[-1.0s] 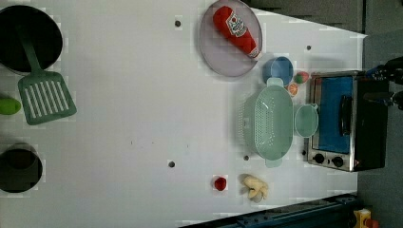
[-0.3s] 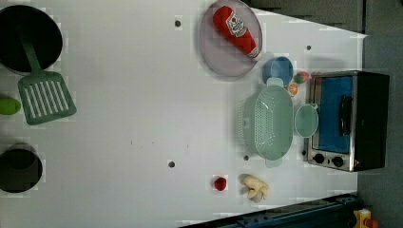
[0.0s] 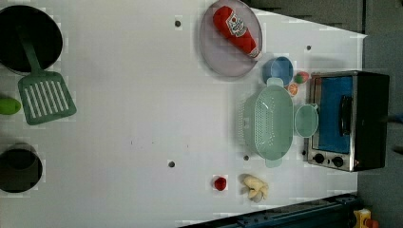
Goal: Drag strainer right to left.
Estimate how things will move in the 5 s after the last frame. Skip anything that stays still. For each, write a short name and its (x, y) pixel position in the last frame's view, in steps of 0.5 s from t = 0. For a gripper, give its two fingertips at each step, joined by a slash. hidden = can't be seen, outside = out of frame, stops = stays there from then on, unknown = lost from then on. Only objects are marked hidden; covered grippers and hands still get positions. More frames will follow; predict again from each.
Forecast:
green oval strainer: (267, 123) (267, 123) (267, 123) (266, 123) (260, 122) (252, 121) (234, 122) (219, 124) (202, 119) (180, 123) (154, 122)
black robot gripper: (387, 118)/(394, 150) (291, 117)/(302, 143) (272, 109)/(276, 137) (256, 114)/(257, 139) (248, 113)/(249, 139) (239, 112)/(239, 139) (220, 112)/(220, 140) (204, 113)/(204, 142) (182, 106)/(182, 135) (157, 113)/(158, 142) (127, 113)/(129, 146)

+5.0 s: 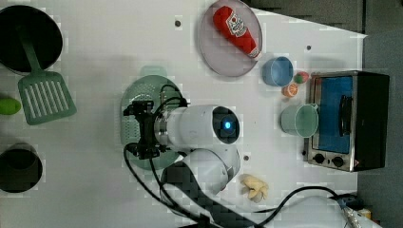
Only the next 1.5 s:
black robot gripper: (125, 113)/(127, 147) (185, 96)/(192, 130) (245, 79)/(256, 112) (279, 69)/(293, 103)

